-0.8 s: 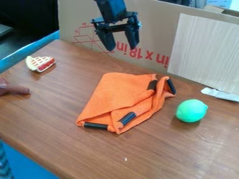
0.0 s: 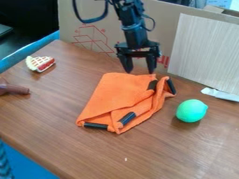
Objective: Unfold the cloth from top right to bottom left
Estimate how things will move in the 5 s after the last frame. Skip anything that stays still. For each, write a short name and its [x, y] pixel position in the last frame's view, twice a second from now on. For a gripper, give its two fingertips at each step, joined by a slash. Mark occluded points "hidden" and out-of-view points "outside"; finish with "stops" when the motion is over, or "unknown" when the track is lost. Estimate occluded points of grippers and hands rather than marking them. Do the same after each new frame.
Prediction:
orange cloth with black tabs: [125, 100] [125, 100] [125, 100] [125, 100] [125, 100] [128, 100] [130, 100] [129, 100] [133, 98] [134, 98] [128, 97]
black robot gripper: [128, 73]/[151, 74] [128, 71]/[152, 73] [128, 69]/[153, 73] [128, 70]/[152, 76] [132, 77]/[155, 84] [141, 82]/[161, 89] [147, 85]/[161, 90] [152, 90]/[156, 91] [153, 73]/[157, 74] [135, 64]/[139, 65] [104, 60]/[107, 61]

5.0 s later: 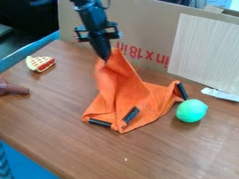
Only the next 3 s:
orange cloth with black tabs: [128, 97] [120, 95] [112, 93] [105, 91] [101, 92] [95, 93] [94, 93]
black robot gripper: [104, 60]/[107, 61] [90, 58]/[93, 59] [75, 55]/[78, 57] [63, 53]/[66, 55] [58, 55]/[61, 57] [50, 60]/[53, 62] [49, 59]/[52, 61]

